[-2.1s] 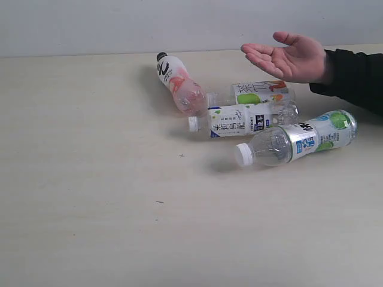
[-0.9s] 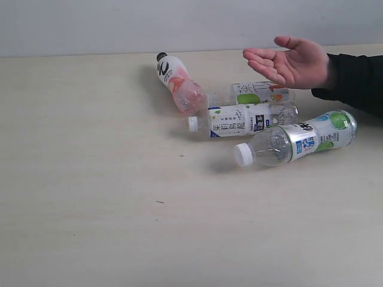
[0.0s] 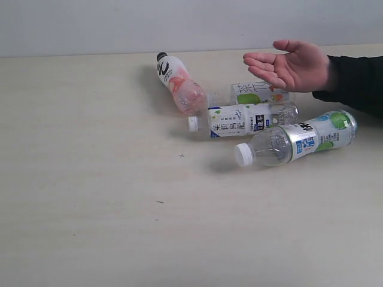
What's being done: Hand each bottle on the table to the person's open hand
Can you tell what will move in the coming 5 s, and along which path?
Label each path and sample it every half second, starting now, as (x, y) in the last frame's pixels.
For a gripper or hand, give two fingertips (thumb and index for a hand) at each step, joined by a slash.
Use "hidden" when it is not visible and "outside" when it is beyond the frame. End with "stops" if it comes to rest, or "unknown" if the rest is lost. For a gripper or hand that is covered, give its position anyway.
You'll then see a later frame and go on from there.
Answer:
clear bottle with lime label: (298, 140) (298, 140) (298, 140) (298, 140) (298, 140) (298, 140) (298, 140) (301, 141) (303, 144) (307, 139) (303, 84)
robot's right gripper: outside outside outside outside outside (320, 93)/(318, 87) (329, 144)/(316, 117) (323, 150)/(310, 120) (322, 171)/(309, 143) (330, 184)/(318, 161) (299, 180)/(296, 160)

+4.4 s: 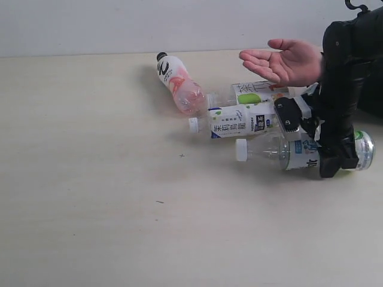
clear bottle with lime label: (308, 150) (304, 95) (301, 40) (302, 60) (293, 64) (290, 48) (291, 50) (290, 51) (288, 51) (292, 50) (309, 48)
person's hand: (268, 43)/(240, 53) (269, 44)/(241, 53) (269, 44)/(241, 54) (271, 46)/(243, 55) (274, 48)/(243, 56) (289, 44)/(246, 49) (297, 46)/(246, 49) (299, 46)/(247, 49) (301, 44)/(249, 45) (307, 43)/(254, 45) (329, 40)/(275, 40)
robot's right gripper: (326, 180)/(315, 157) (310, 191)/(304, 170) (264, 28)/(294, 29) (273, 83)/(303, 81) (272, 86)/(300, 83) (269, 60)/(296, 56) (270, 74)/(298, 70) (267, 75)/(299, 71) (268, 65)/(304, 59) (281, 19)/(319, 13) outside

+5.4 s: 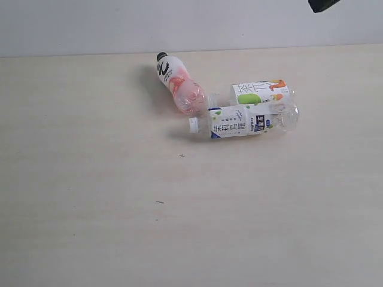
robot's right gripper: (315, 8)/(316, 8) (318, 30)/(318, 30) (312, 36)/(312, 36) (311, 34)/(311, 34) (311, 4)/(311, 4) (291, 60)/(291, 60) (261, 112)/(258, 90) (248, 127)/(241, 97) (242, 131)/(237, 97) (240, 135)/(236, 100) (241, 143)/(237, 110)

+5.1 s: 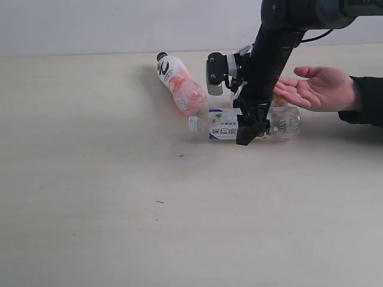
clear bottle with white and blue label: (247, 124) (247, 133) (245, 141) (244, 142) (247, 128) (290, 37) (302, 59) (315, 81) (315, 78) (313, 78) (309, 79)
person's hand: (294, 71)/(269, 78) (294, 71)/(269, 77) (294, 71)/(269, 76) (293, 72)/(268, 78) (294, 72)/(268, 77) (293, 73)/(267, 81) (303, 72)/(267, 82) (314, 72)/(267, 83) (323, 71)/(267, 80) (329, 72)/(267, 80) (325, 71)/(267, 80)
robot's right gripper: (241, 144)/(238, 111) (239, 153)/(241, 121) (230, 160)/(237, 128) (232, 167)/(239, 143) (232, 151)/(240, 129) (252, 46)/(283, 26) (293, 48)/(330, 37) (283, 87)/(317, 79) (288, 81)/(322, 73) (285, 81)/(323, 72) (283, 74)/(329, 63)

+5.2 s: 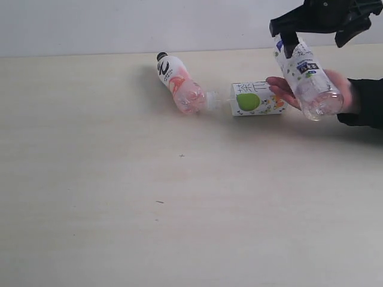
clear bottle with white and blue label: (308, 78) (322, 82) hidden hidden hidden hidden hidden hidden hidden hidden hidden
person's hand: (323, 71)/(267, 80) (342, 78)/(286, 79) outside outside outside outside (295, 81)/(269, 87) (294, 82)/(269, 87) (294, 84)/(269, 88) stops
robot's right gripper: (288, 54)/(337, 44) outside outside outside outside outside (275, 5)/(275, 5) (252, 65)/(276, 31) (242, 91)/(252, 59) (242, 97)/(244, 64) (239, 121)/(239, 90)

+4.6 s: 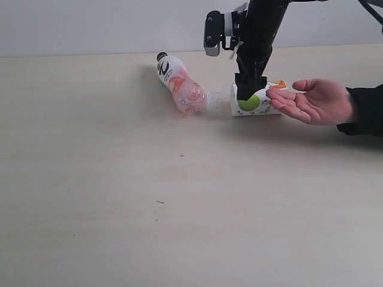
tea bottle with fruit and butterfly label: (254, 98) (254, 98) (258, 98) (245, 54) (288, 19) (338, 36) (340, 61) (326, 89) (321, 96) (318, 98) (317, 100)
person's hand: (293, 85)/(269, 90) (293, 85)/(269, 90) (294, 85)/(269, 91) (297, 88)/(267, 94) (293, 85)/(266, 93) (292, 85)/(266, 93) (292, 86)/(267, 94) (303, 85)/(267, 94) (315, 85)/(268, 94) (328, 86)/(268, 94) (336, 86)/(269, 94)
robot's right gripper: (242, 100)/(242, 67) (239, 123)/(238, 93) (244, 117)/(242, 96) (227, 73)/(229, 48) (255, 22)/(281, 5) (309, 27)/(344, 17) (303, 53)/(338, 46) (289, 89)/(320, 83) (286, 91)/(316, 86) (285, 94)/(315, 89) (277, 82)/(321, 75)

